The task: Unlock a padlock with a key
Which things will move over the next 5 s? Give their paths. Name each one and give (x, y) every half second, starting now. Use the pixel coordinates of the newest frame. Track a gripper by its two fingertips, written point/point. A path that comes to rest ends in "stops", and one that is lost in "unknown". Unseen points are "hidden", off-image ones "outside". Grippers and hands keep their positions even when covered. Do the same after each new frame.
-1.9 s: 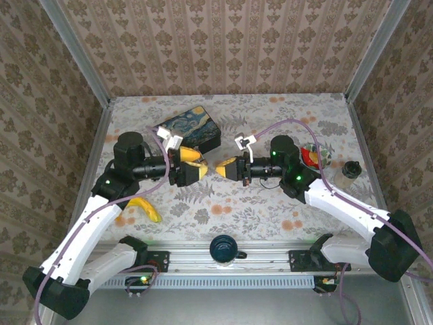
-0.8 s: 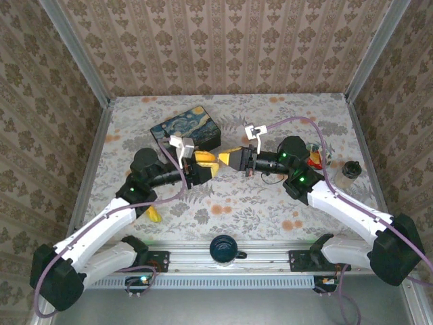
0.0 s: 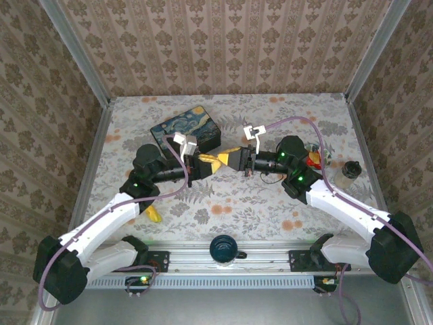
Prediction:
small silver key: (219, 160) (220, 165) (220, 177) (219, 184) (217, 186) (216, 187) stops
robot's left gripper: (220, 162)/(220, 162) (215, 166)/(215, 166) (215, 184)/(215, 184) (213, 188)/(213, 188) (205, 191)/(205, 191) stops
robot's right gripper: (219, 157)/(219, 157) (229, 164)/(234, 158) (233, 179)/(238, 170) (221, 194)/(225, 180) (213, 192)/(219, 178) (224, 185)/(228, 179) (223, 194)/(226, 184) (219, 193)/(223, 182) (221, 198)/(224, 185) (213, 190)/(215, 179) (214, 192)/(215, 183)

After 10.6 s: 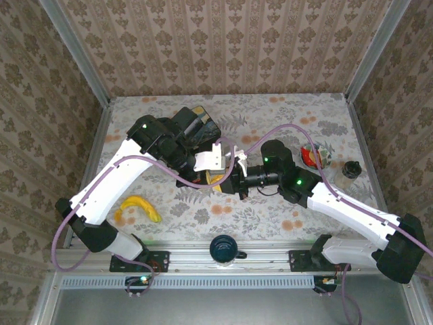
Starry Night patterned box: (186, 135) (186, 135) (186, 135) (186, 135) (186, 135) (186, 135) (186, 135) (186, 135) (193, 139) (200, 143) (202, 144)
small silver key: hidden (216, 178) (219, 173) (228, 169) (233, 169) (235, 168) (235, 168) (237, 168) (243, 176) (248, 183) (247, 186)
robot's left gripper: (207, 186)/(207, 186) (209, 177)/(209, 178) (202, 160)/(204, 167) (173, 153)/(196, 154) (183, 159)/(204, 153) (192, 157)/(208, 151) (195, 161)/(208, 156) (203, 161)/(204, 160) (208, 165)/(212, 164) (219, 173)/(223, 172) (221, 174)/(225, 172)
robot's right gripper: (212, 184)/(213, 183) (217, 176)/(218, 176) (222, 174)/(222, 173) (232, 172)/(232, 172) (236, 172)/(236, 172) (238, 171)/(238, 170) (238, 171)/(239, 171) (239, 170)/(239, 170) (246, 180)/(246, 180) (251, 186)/(251, 186) (250, 189)/(250, 189)

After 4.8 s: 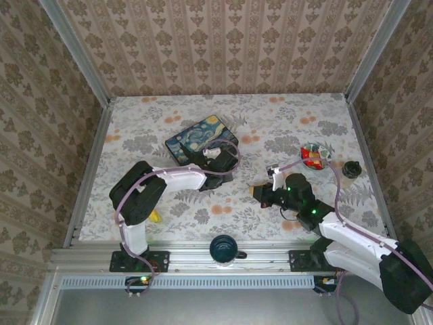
small silver key: (248, 186) (245, 186) (239, 187) (236, 185) (237, 181) (237, 179) (235, 178) (234, 177) (232, 174) (232, 171) (233, 170)
robot's left gripper: (220, 174)/(225, 172) (223, 174)/(227, 172) (229, 174)/(233, 172) (231, 175)/(235, 172) (232, 174)/(235, 171) (232, 175)/(236, 171) (233, 174)/(236, 171) (231, 172)/(235, 169) (230, 170)/(233, 166) stops
robot's right gripper: (251, 189)/(251, 188) (247, 188)/(248, 188) (241, 189)/(241, 189) (238, 189)/(238, 189) (239, 184)/(239, 184) (239, 182)/(239, 182) (237, 181)/(238, 181) (236, 180)/(236, 180) (235, 176)/(235, 176) (235, 174)/(235, 174) (236, 172)/(236, 172)

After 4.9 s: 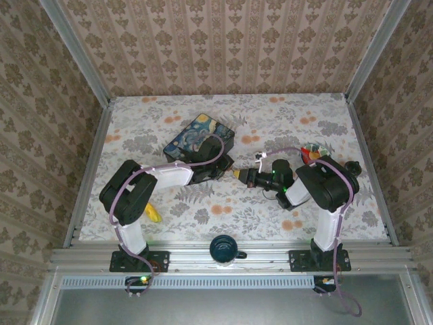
small brass padlock: (227, 167) (228, 167) (228, 167) (228, 168) (229, 172) (230, 176) (225, 175) (219, 175) stops
small silver key: (233, 170) (233, 170) (233, 170) (234, 171) (235, 175) (237, 179) (238, 180) (238, 180) hidden hidden hidden
robot's left gripper: (230, 167)/(233, 164) (230, 166)/(233, 162) (231, 166)/(233, 162) (230, 169)/(233, 165) (229, 173)/(232, 169) (234, 180)/(237, 176) (226, 176)/(229, 172) (216, 181)/(232, 166) (197, 169)/(214, 155) (182, 164)/(200, 150) (179, 163)/(198, 150)
robot's right gripper: (236, 172)/(236, 172) (237, 170)/(237, 170) (236, 171)/(236, 171) (235, 173)/(236, 173) (237, 168)/(238, 168) (244, 169)/(245, 170) (252, 166)/(252, 166) (245, 181)/(252, 180) (234, 182)/(243, 178) (235, 182)/(242, 178) (240, 181)/(241, 181)

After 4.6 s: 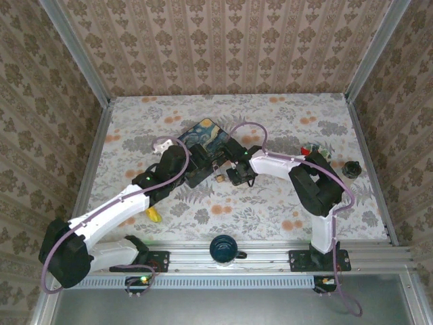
small silver key: hidden hidden hidden hidden (246, 160) (246, 159) (241, 158) (236, 156) (228, 166) (222, 179) (221, 179)
robot's left gripper: (181, 163)/(200, 150) (179, 163)/(197, 150) (175, 164)/(194, 151) (202, 160)/(217, 161) (238, 166)/(245, 178) (248, 161)/(253, 172) (248, 163)/(249, 164) (242, 163)/(242, 163) (221, 175)/(221, 175) (214, 183)/(214, 183) (214, 184)/(214, 184)
robot's right gripper: (237, 181)/(242, 179) (241, 182)/(241, 181) (247, 178)/(247, 178) (246, 166)/(247, 166) (247, 159)/(247, 159) (246, 157)/(246, 157) (245, 157)/(246, 157) (246, 157)/(249, 158) (242, 164)/(253, 159) (228, 182)/(230, 176) (222, 179)/(223, 174)

